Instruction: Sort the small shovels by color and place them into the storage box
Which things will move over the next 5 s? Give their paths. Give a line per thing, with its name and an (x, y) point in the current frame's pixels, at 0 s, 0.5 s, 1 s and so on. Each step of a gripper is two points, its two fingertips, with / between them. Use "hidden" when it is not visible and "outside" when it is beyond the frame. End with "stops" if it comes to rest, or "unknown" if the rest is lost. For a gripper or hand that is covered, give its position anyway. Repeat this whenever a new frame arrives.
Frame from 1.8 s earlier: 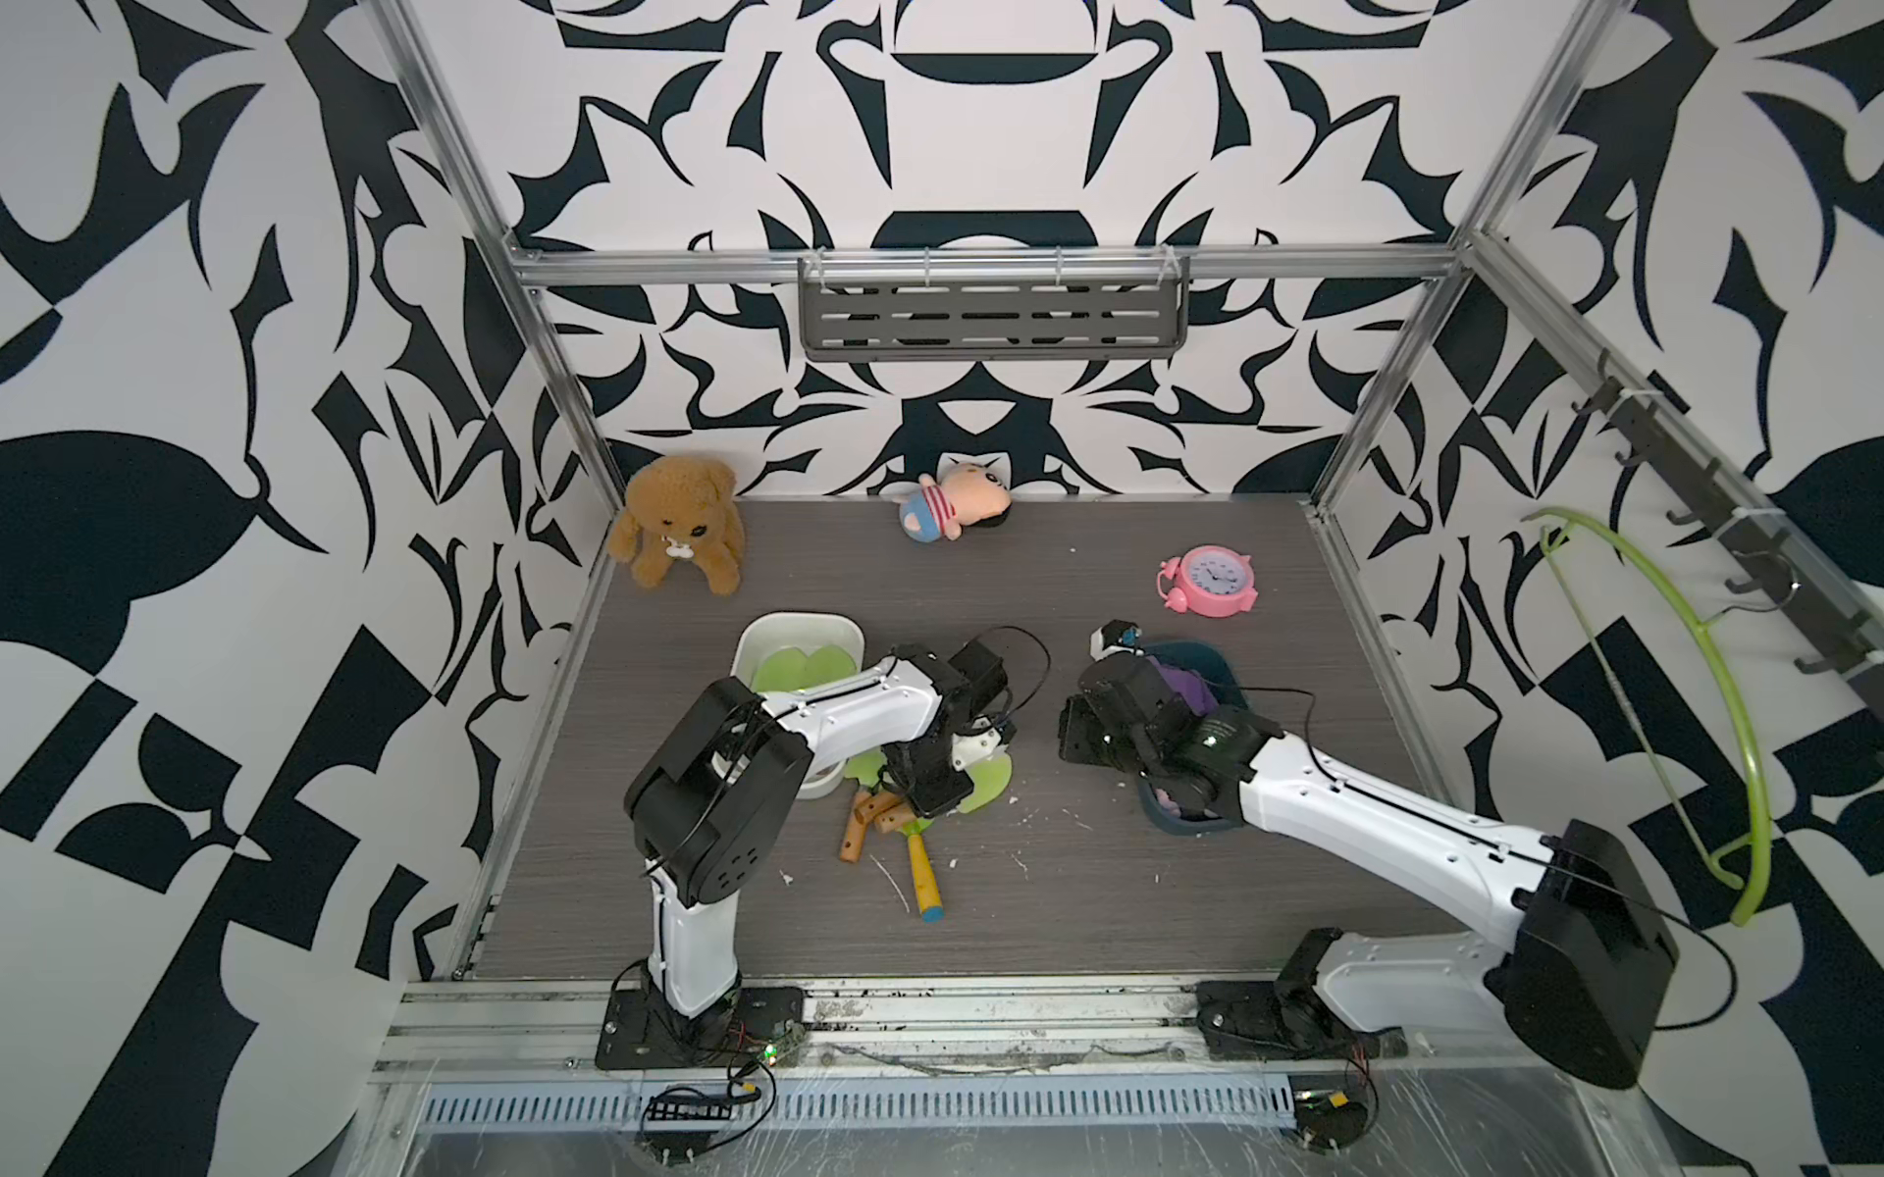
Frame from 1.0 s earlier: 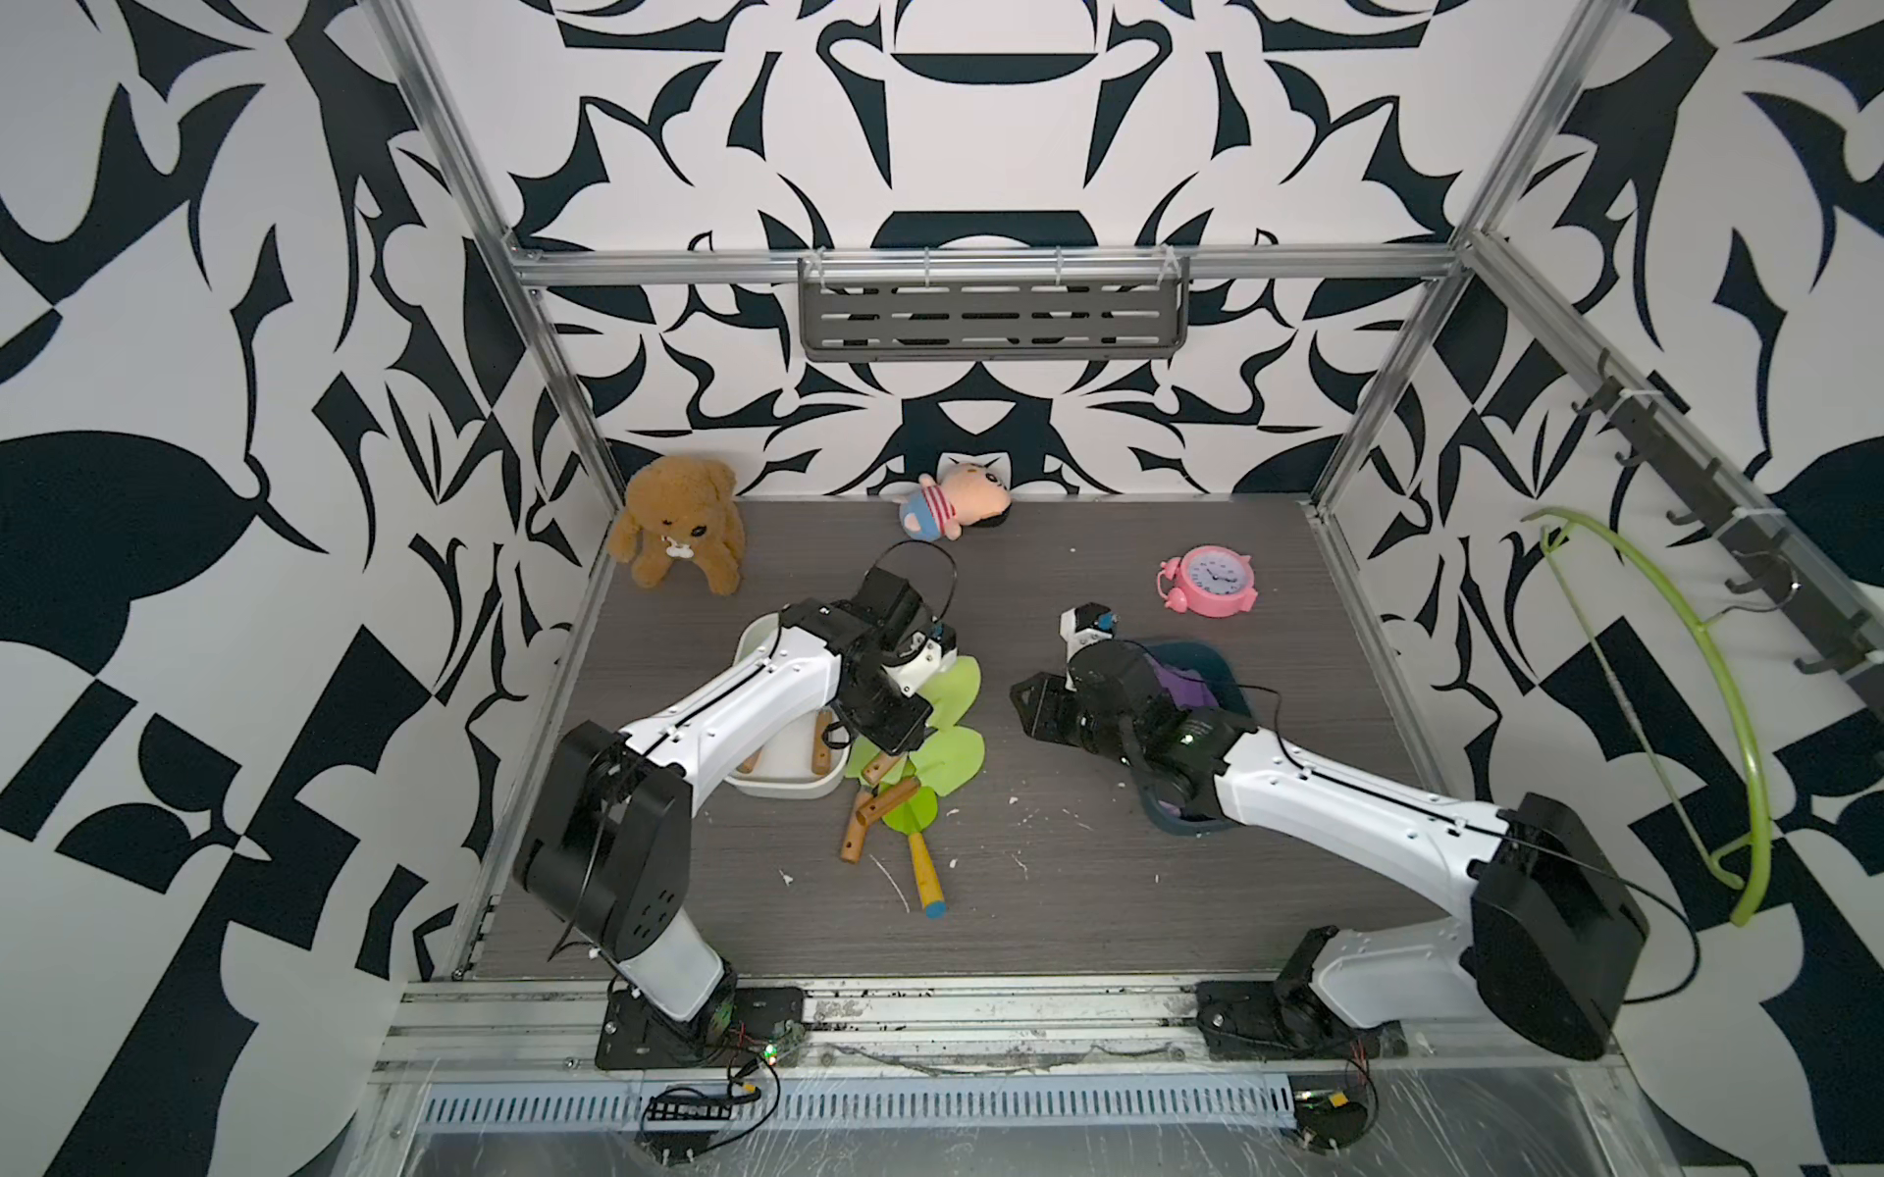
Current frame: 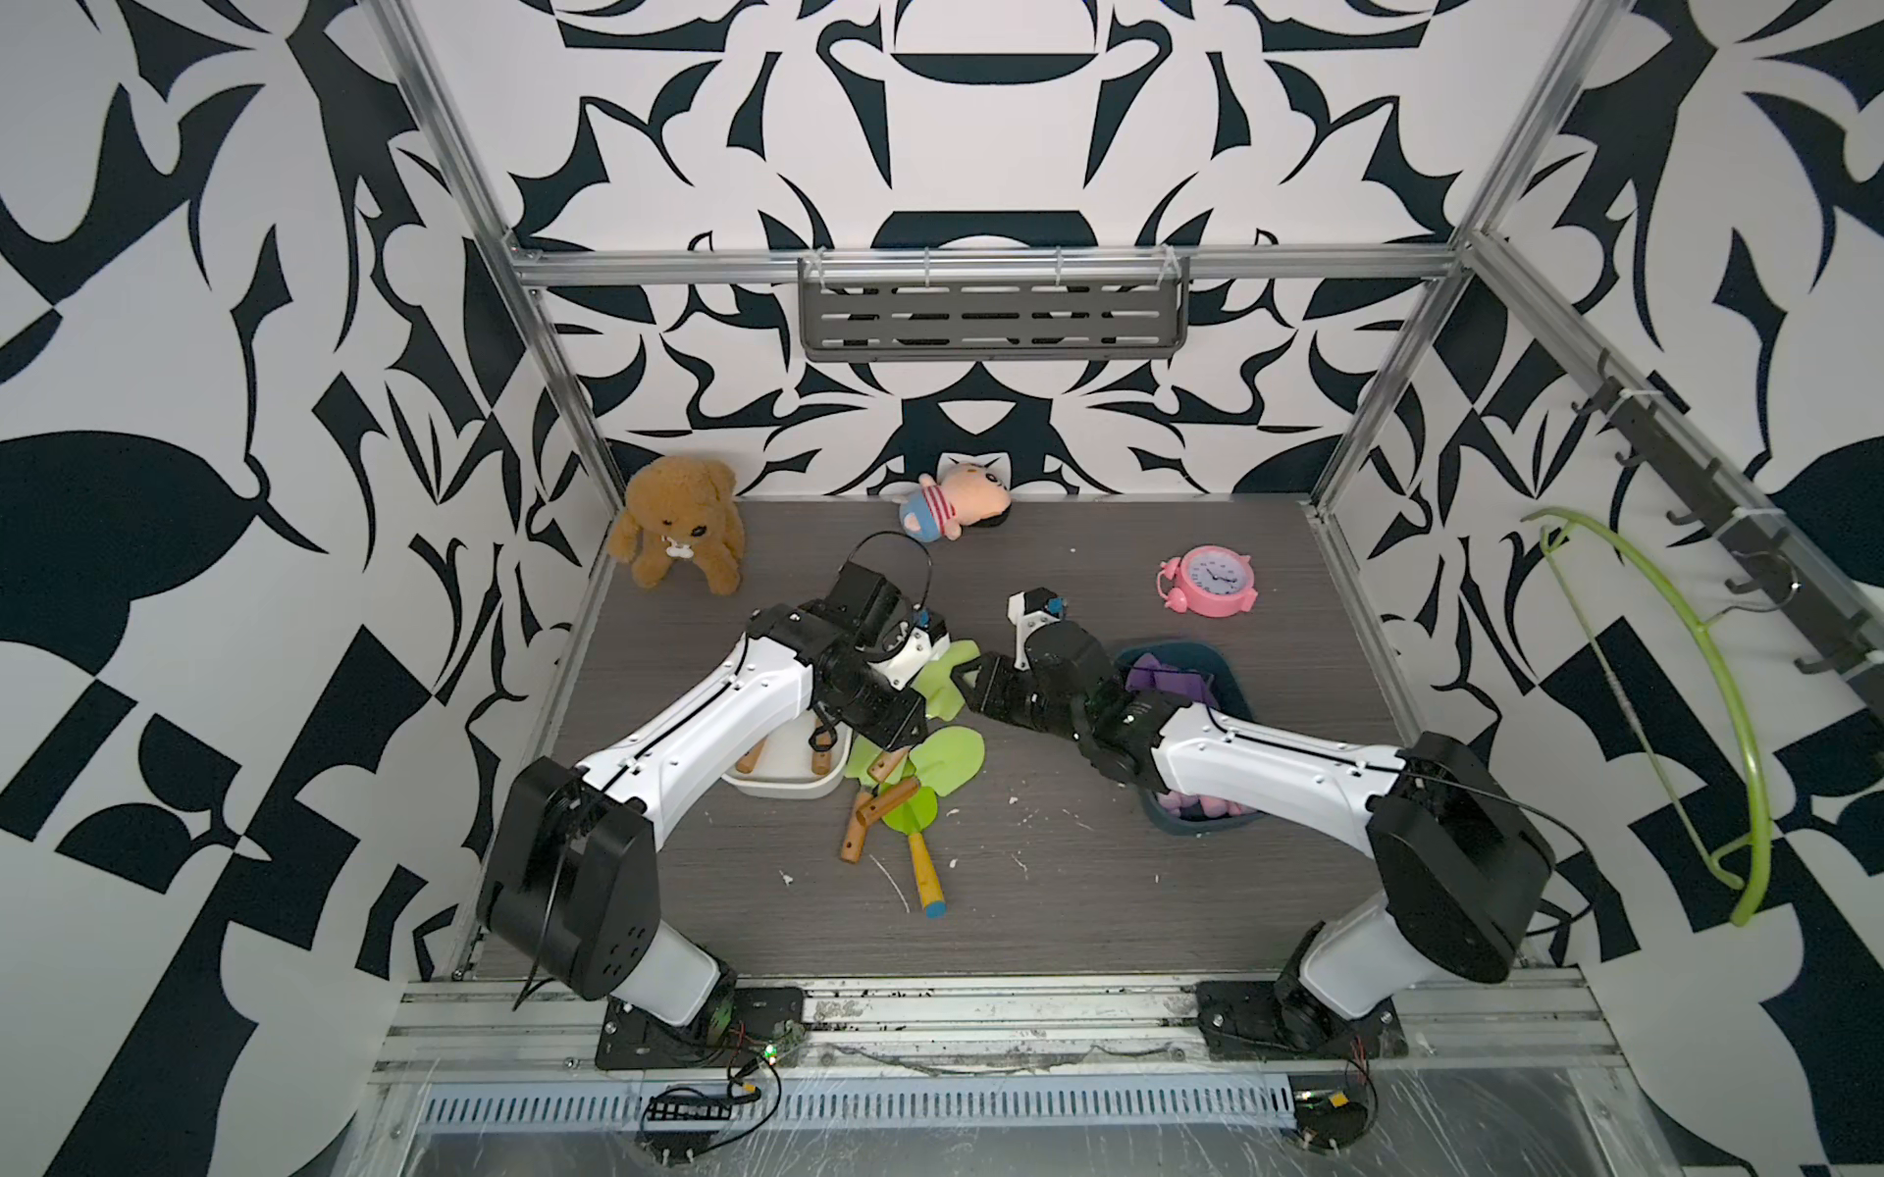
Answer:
light green shovel with wooden handle: (924, 706) (929, 701) (932, 697) (925, 692) (911, 683) (848, 675) (794, 697) stops
left gripper: (904, 736)/(915, 742) (915, 725)/(920, 735) (924, 714)/(924, 729) (920, 715)/(919, 730) (909, 715)/(906, 730) (846, 707)/(850, 715) (780, 729)/(799, 723) (773, 734)/(797, 728) (788, 717)/(808, 720) (845, 712)/(853, 722) (893, 782)/(917, 772)

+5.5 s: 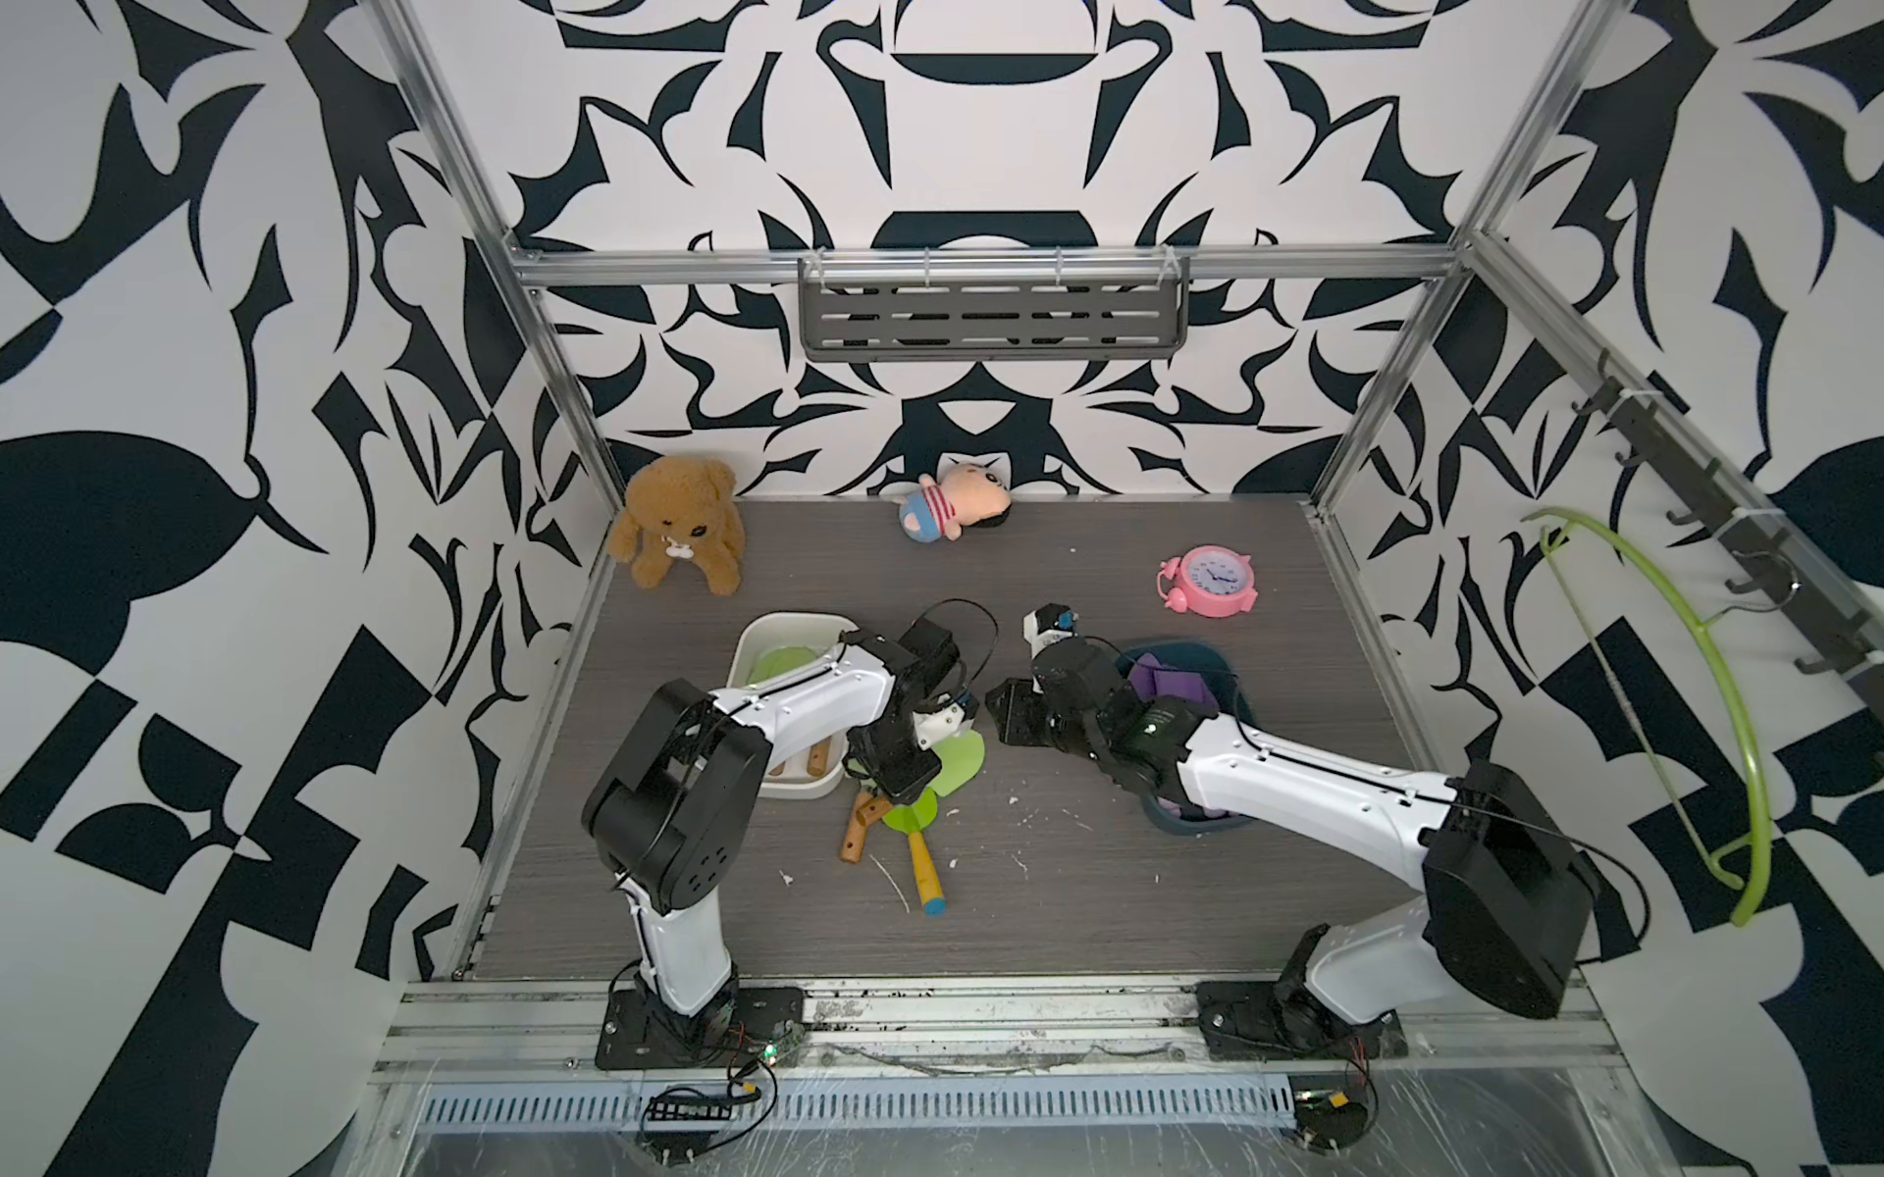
light green shovel with wooden handle: (921, 774) (926, 775) (930, 766) (903, 705) stops
left gripper: (898, 800)/(921, 794) (901, 799)/(917, 799) (900, 789)/(912, 792) (874, 738)/(886, 741) (873, 733)/(884, 738) (872, 730)/(884, 736) (875, 730)/(887, 736) (876, 730)/(888, 736) (875, 729)/(885, 736) (886, 726)/(889, 738) (896, 721)/(895, 735)
right gripper: (986, 697)/(1001, 733) (992, 697)/(1004, 733) (995, 697)/(1007, 733) (974, 681)/(988, 716) (954, 670)/(969, 704) (938, 661)/(953, 694) (935, 657)/(950, 691) stops

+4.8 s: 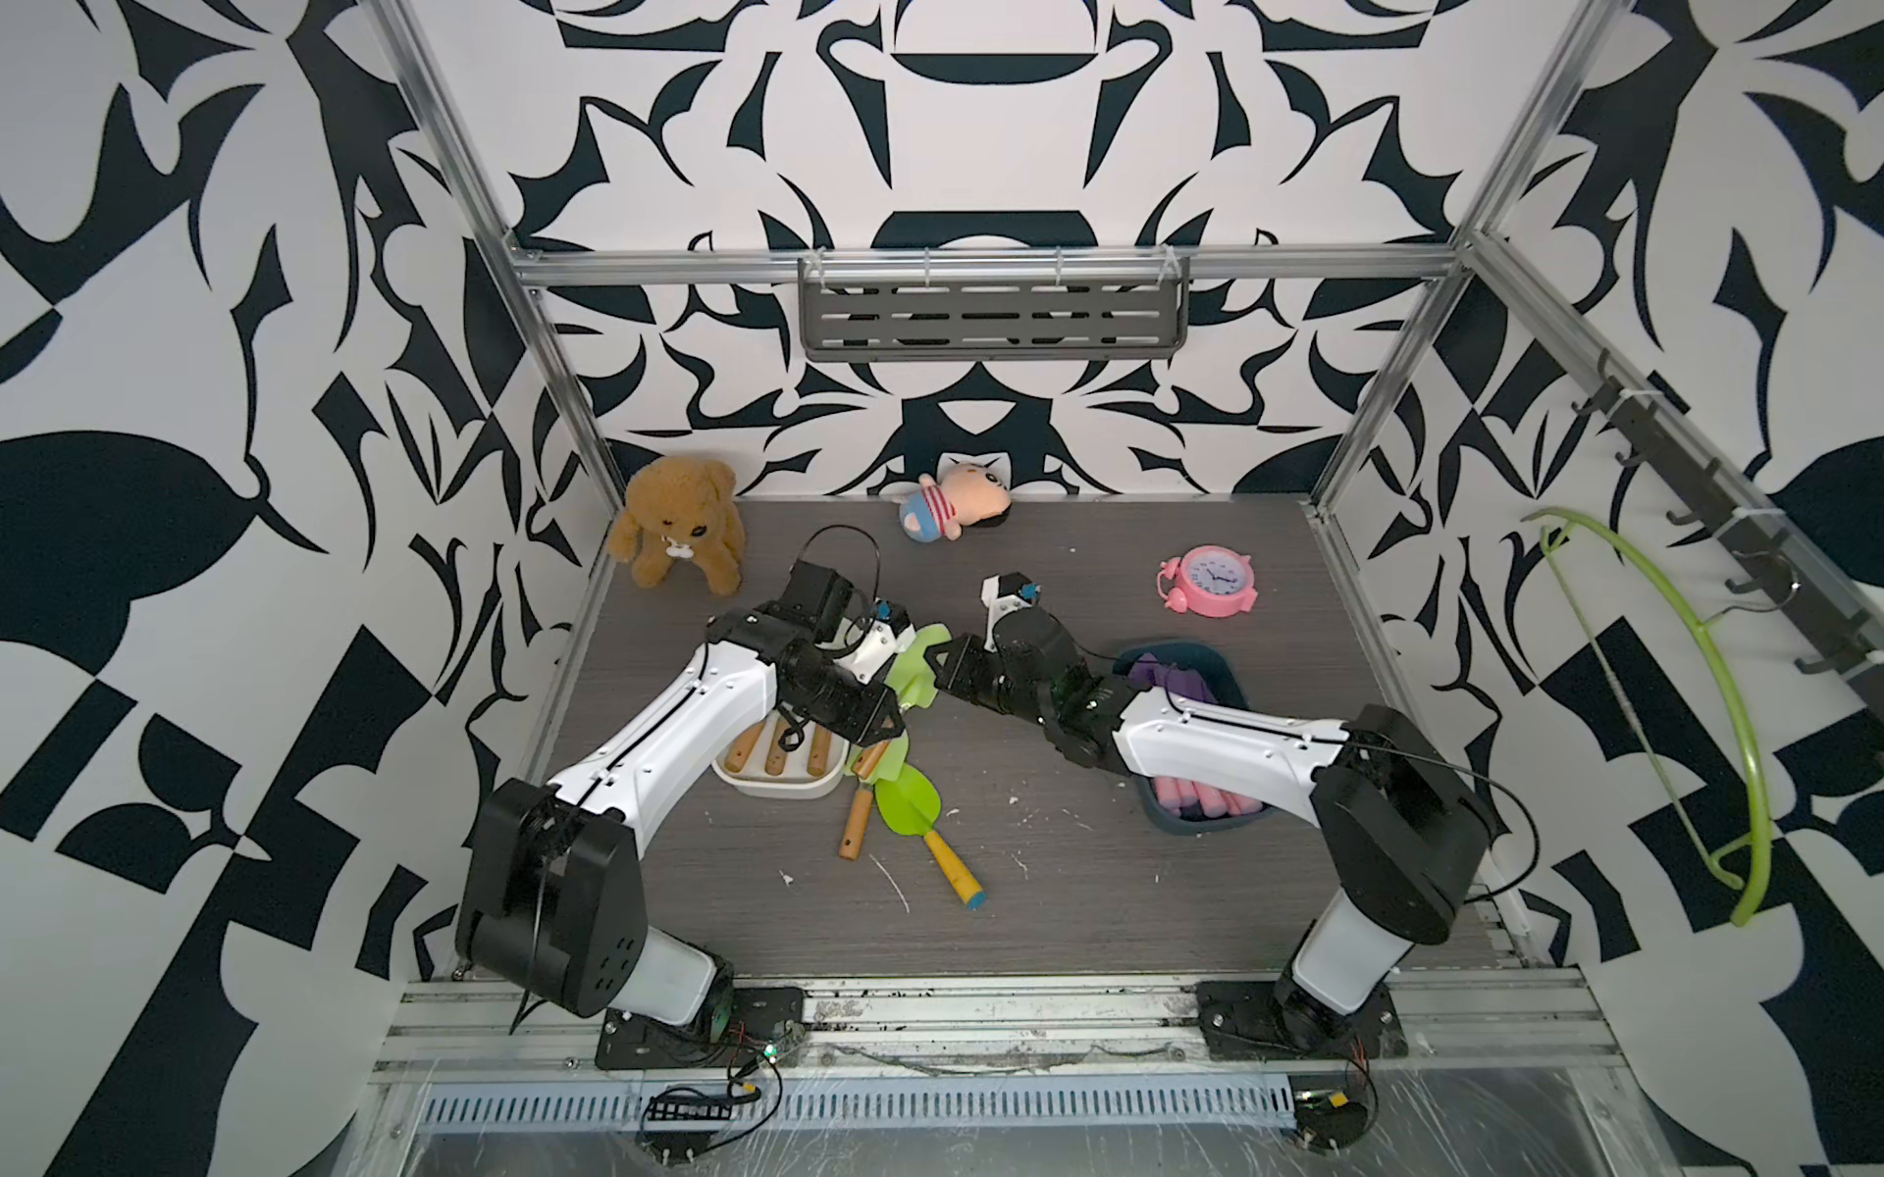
light green shovel with wooden handle: (904, 694) (904, 694) (900, 689) (875, 688) (836, 691) (798, 694) stops
bright green shovel with yellow handle: (927, 830) (927, 830) (927, 830) (927, 830) (927, 830) (927, 830) (927, 830) (927, 830) (927, 830) (940, 826) (966, 785)
left gripper: (892, 724)/(892, 739) (902, 716)/(900, 731) (906, 713)/(901, 730) (880, 715)/(879, 728) (834, 721)/(843, 724) (789, 727)/(807, 721) (789, 734)/(816, 723) (812, 711)/(824, 693) (827, 710)/(832, 689) stops
right gripper: (927, 650)/(942, 686) (922, 653)/(939, 688) (920, 644)/(937, 681) (925, 647)/(942, 684) (935, 660)/(952, 697) (945, 674)/(963, 709) (955, 691)/(972, 726) (950, 744)/(973, 767) (941, 840)/(969, 829) (960, 872)/(981, 857) (991, 843)/(1006, 833)

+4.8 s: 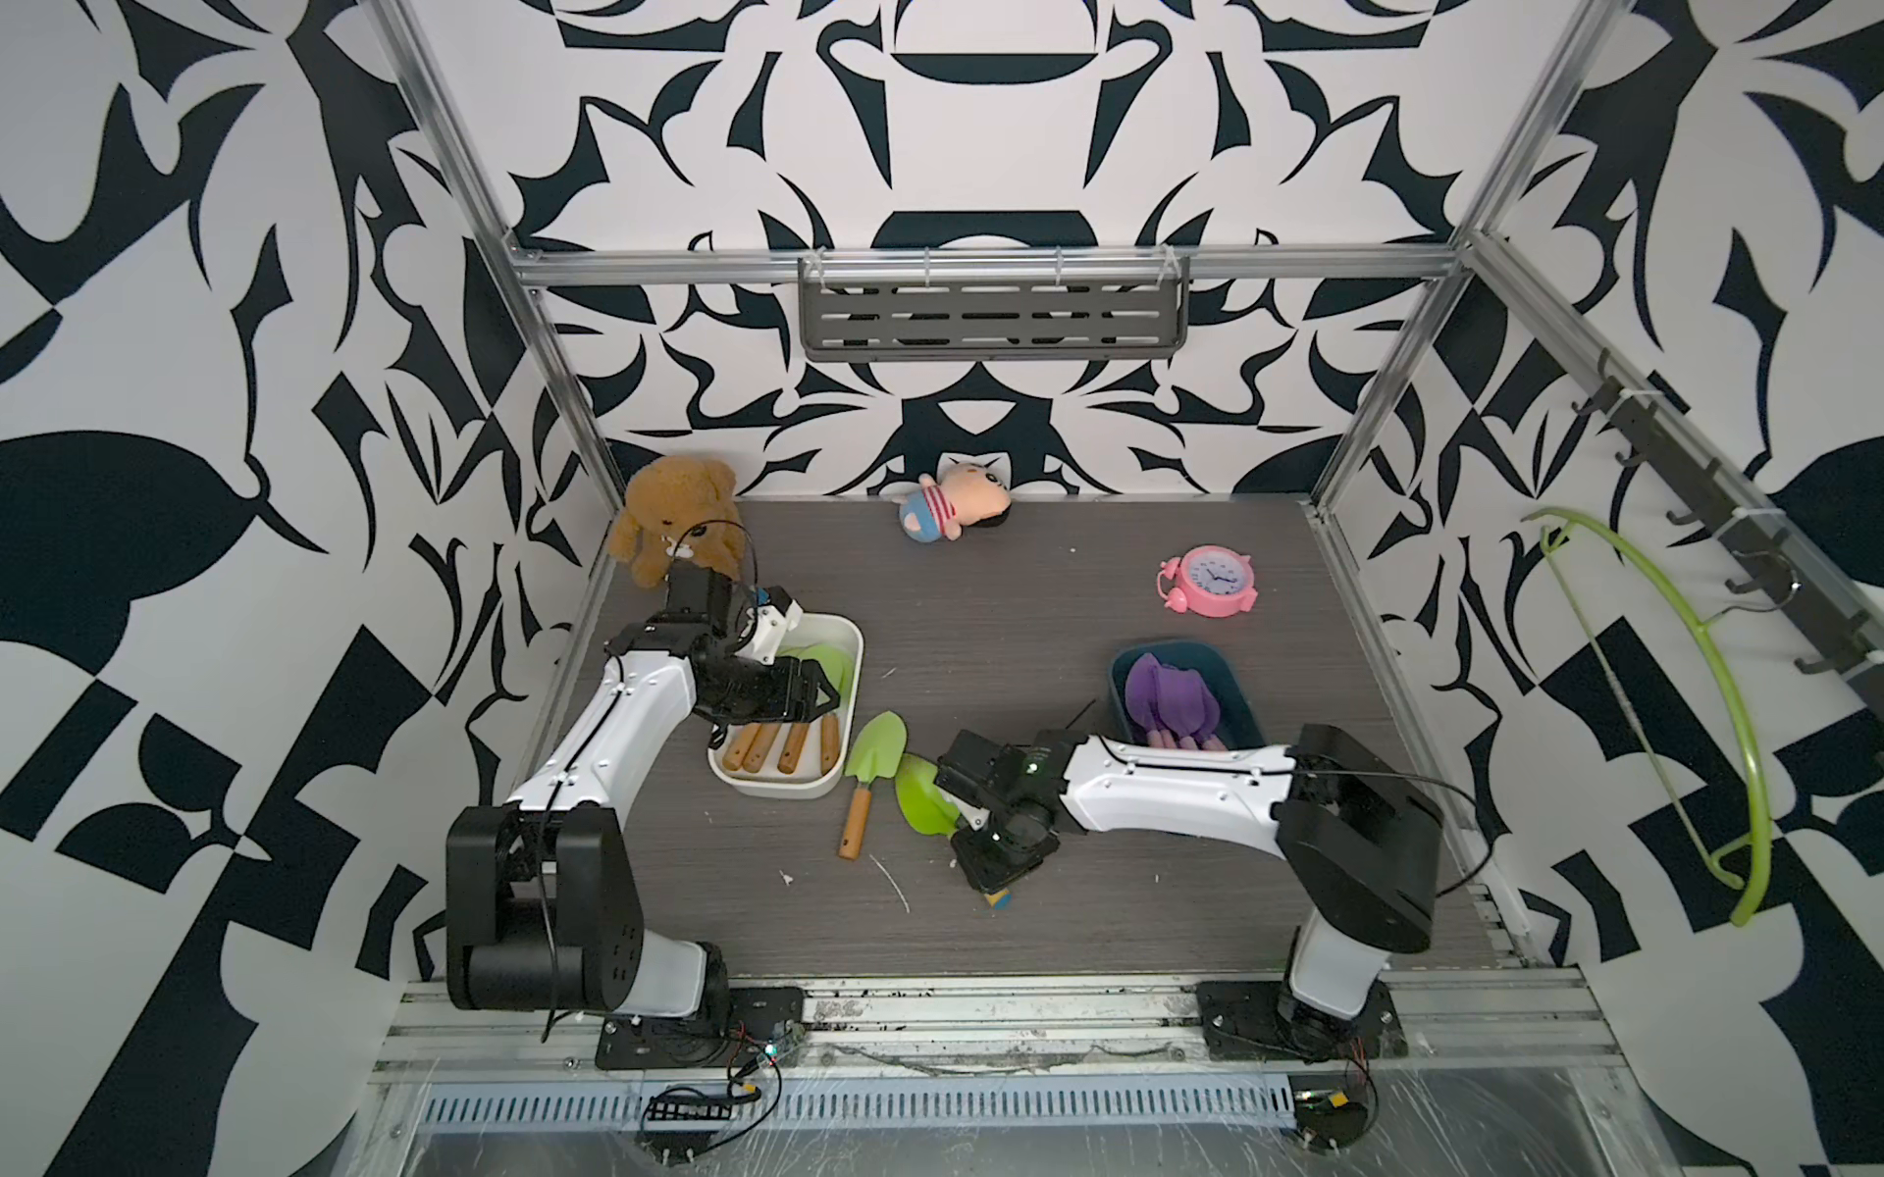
bright green shovel with yellow handle: (948, 824) (963, 757) (930, 722) (897, 688) (871, 663) (863, 658) (853, 659) (820, 674) (815, 697) stops
left gripper: (833, 709)/(836, 689) (846, 709)/(849, 686) (859, 710)/(862, 686) (872, 711)/(875, 686) (878, 709)/(880, 687) (872, 703)/(872, 690) (860, 705)/(862, 693) (822, 712)/(829, 702) (807, 728)/(822, 717) (804, 722)/(820, 706) (825, 731)/(838, 711)
right gripper: (974, 880)/(989, 868) (984, 817)/(998, 811) (940, 788)/(952, 791) (897, 758)/(907, 770) (864, 737)/(873, 756) (853, 730)/(866, 761) (851, 732)/(870, 773) (879, 730)/(902, 775) (903, 731)/(926, 783) (909, 733)/(928, 783) (902, 752)/(916, 790)

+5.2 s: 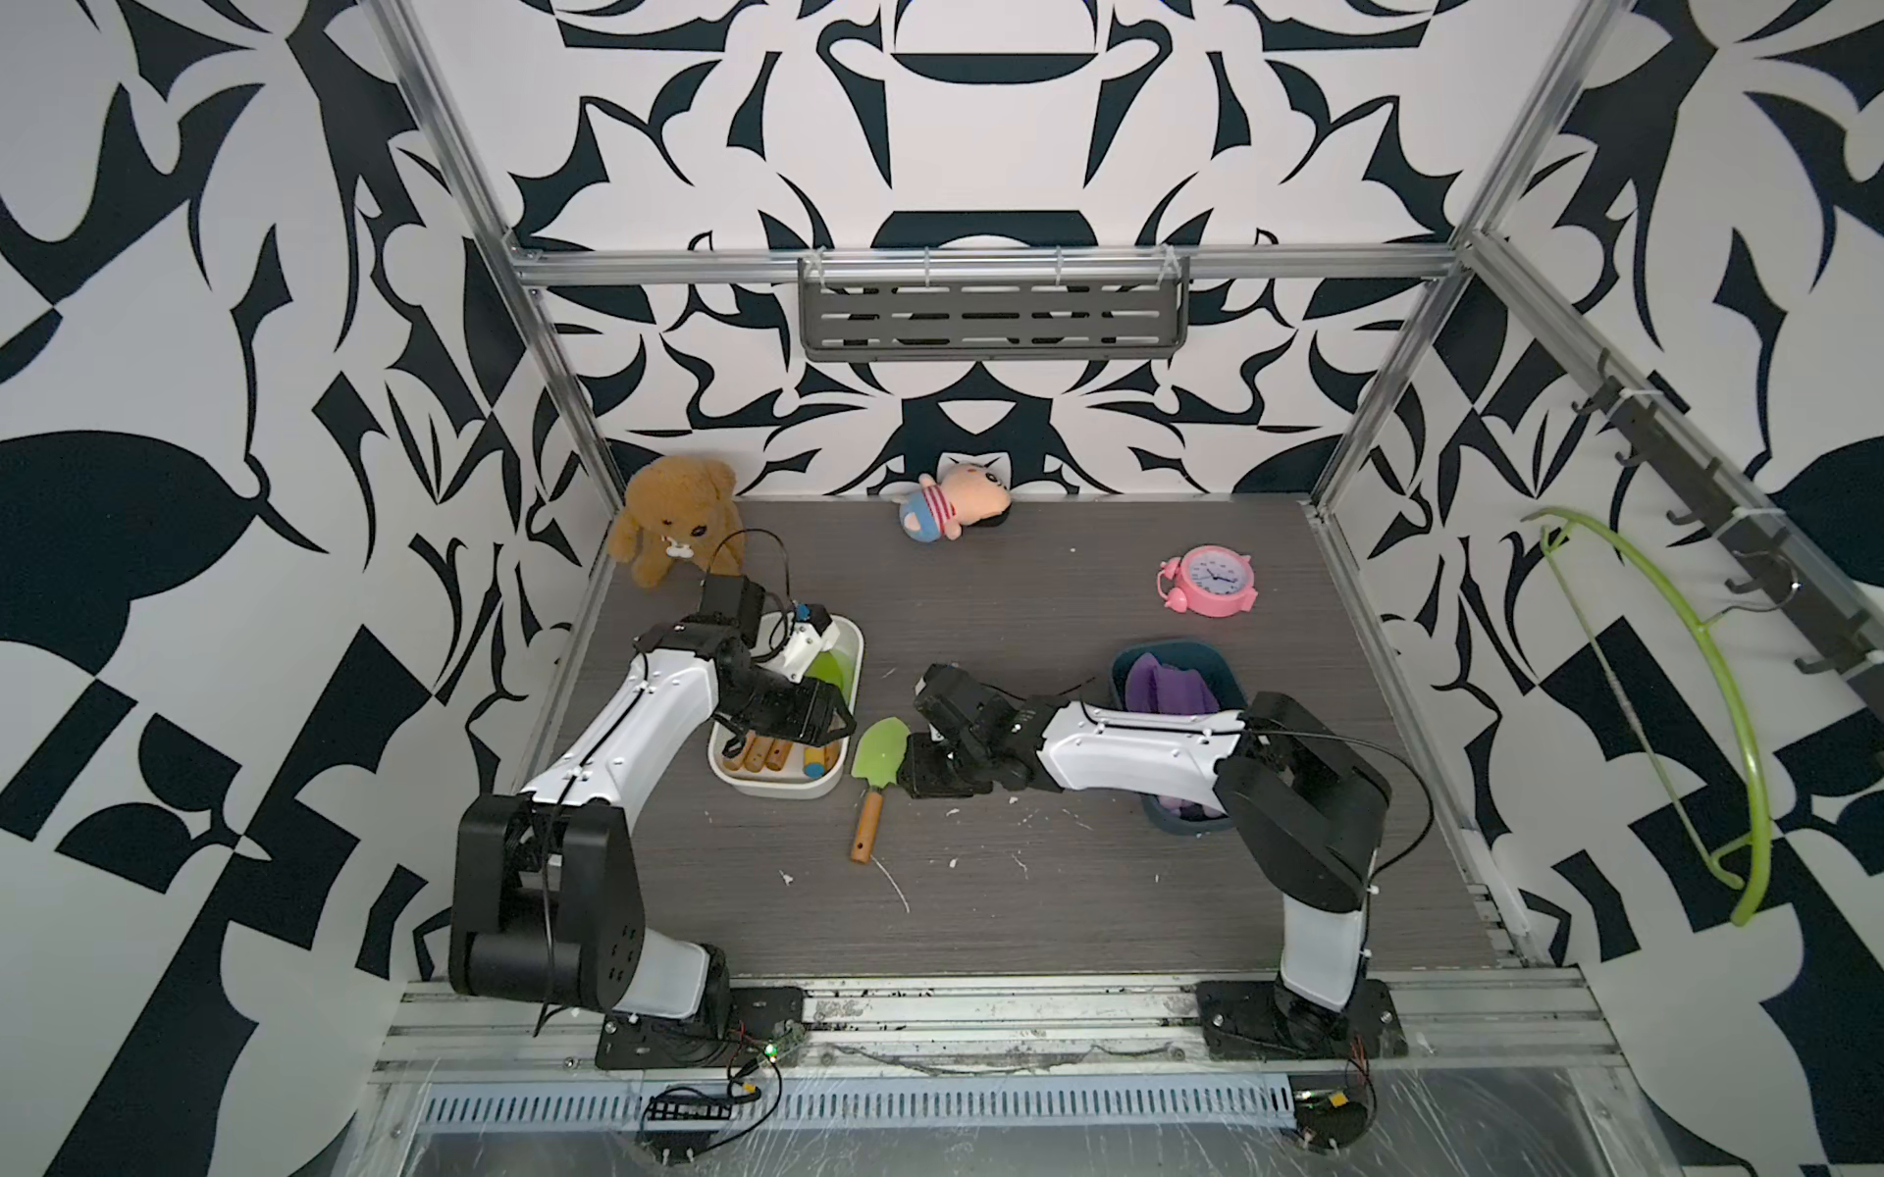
light green shovel with wooden handle: (877, 783) (877, 783) (884, 780) (897, 763) (901, 729) (906, 695) (896, 684) (887, 688) (891, 732) (889, 727) hidden
left gripper: (839, 739)/(851, 718) (810, 720)/(820, 695) (790, 700)/(796, 675) (806, 695)/(811, 673) (843, 683)/(845, 663) (879, 670)/(879, 652) (884, 665)/(884, 653) (880, 679)/(881, 667) (893, 736)/(902, 724) (913, 751)/(924, 739) (938, 757)/(947, 745)
right gripper: (898, 765)/(910, 794) (874, 804)/(894, 826) (870, 823)/(896, 828) (893, 808)/(910, 811) (903, 775)/(919, 788) (913, 742)/(929, 764) (903, 734)/(936, 776) (925, 720)/(958, 762) (977, 649)/(1002, 683) (993, 670)/(1021, 701) (1006, 689)/(1030, 727)

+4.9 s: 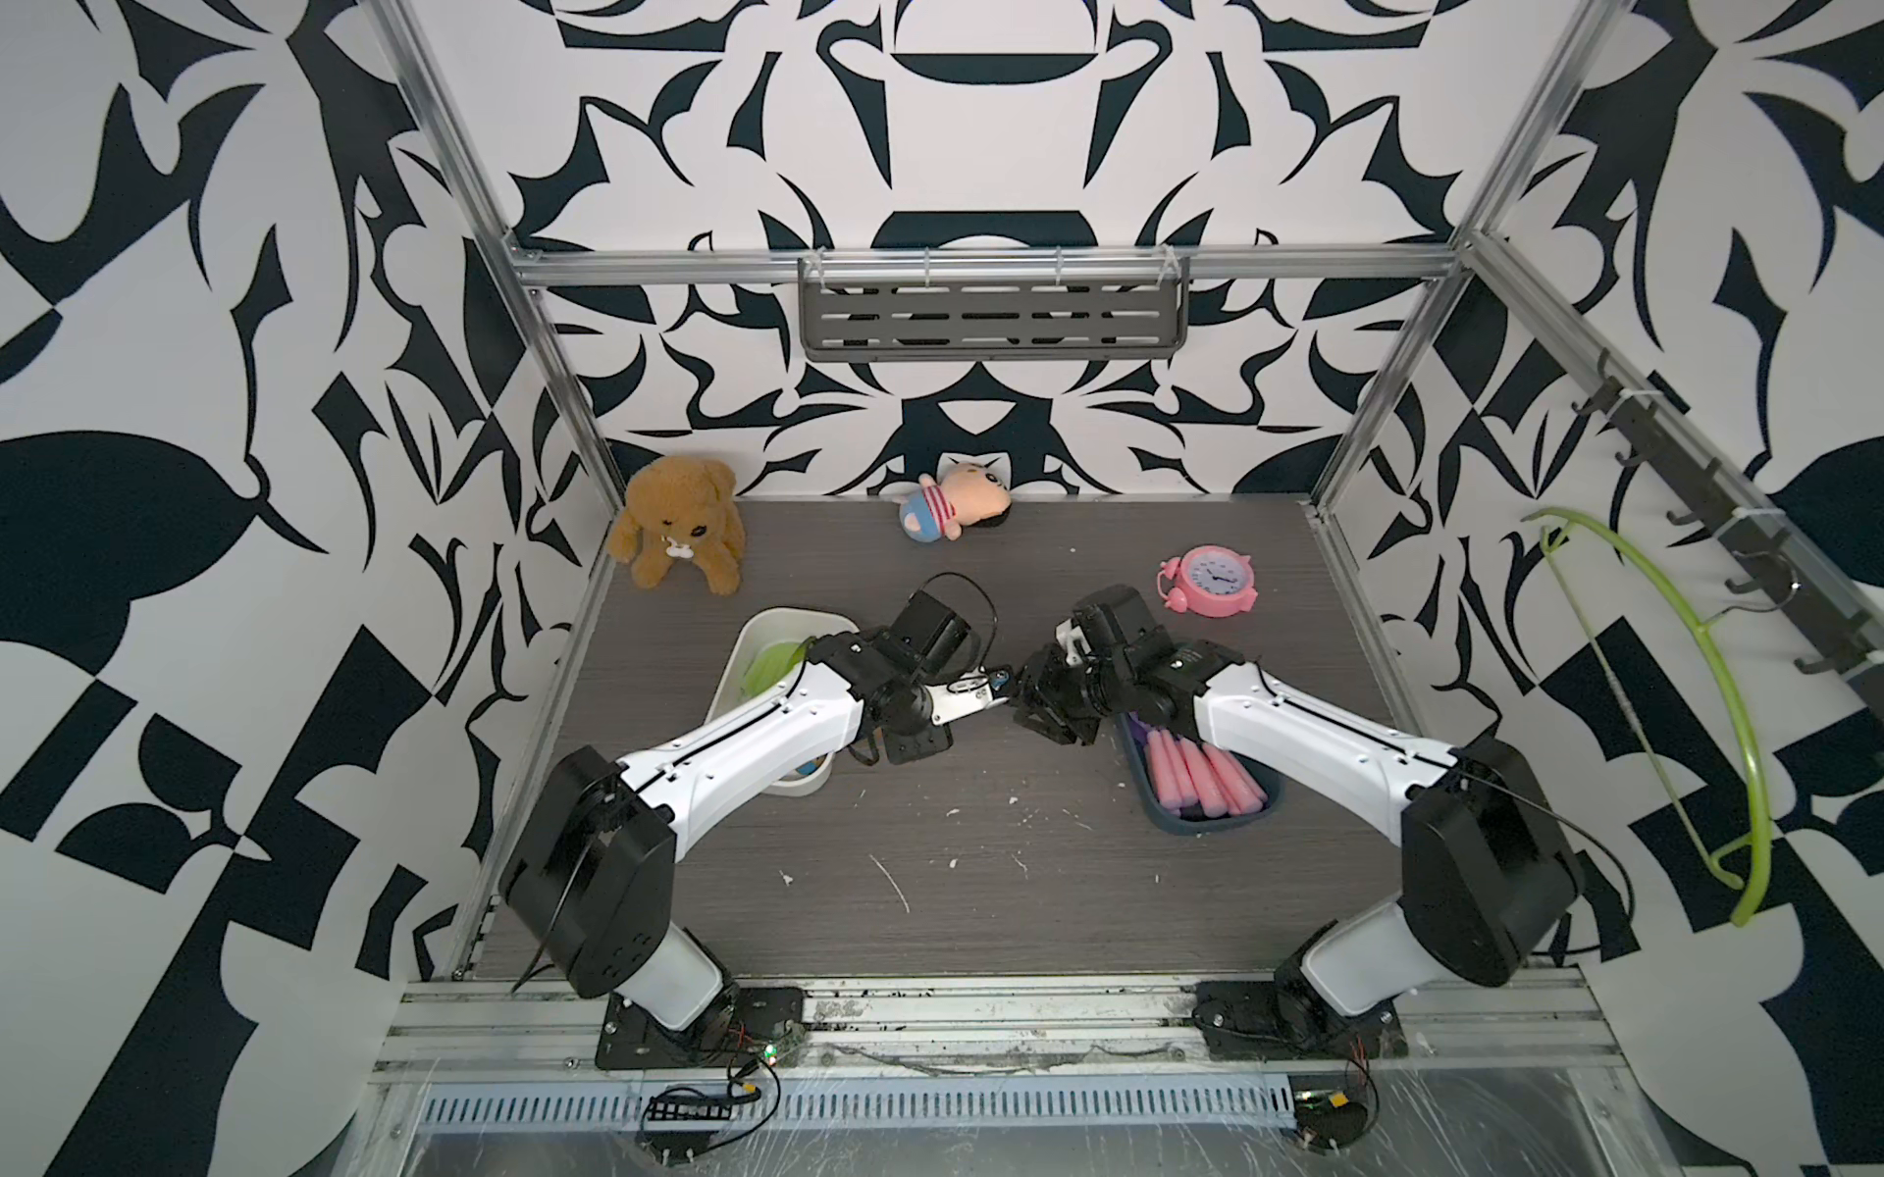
left gripper: (936, 753)/(945, 742) (945, 771)/(954, 759) (949, 775)/(958, 763) (950, 777)/(959, 765) (949, 774)/(958, 763) (950, 769)/(959, 758) (948, 766)/(957, 754) (948, 770)/(957, 758) (943, 778)/(952, 766) (962, 786)/(972, 775) (986, 794)/(998, 783)
right gripper: (1007, 689)/(1030, 727) (1001, 689)/(1027, 727) (999, 685)/(1026, 726) (1001, 689)/(1027, 730) (1002, 692)/(1030, 732) (1004, 697)/(1033, 736) (1004, 695)/(1033, 736) (999, 687)/(1029, 729) (996, 693)/(1023, 734) (1032, 709)/(1059, 747) (1077, 727)/(1107, 762)

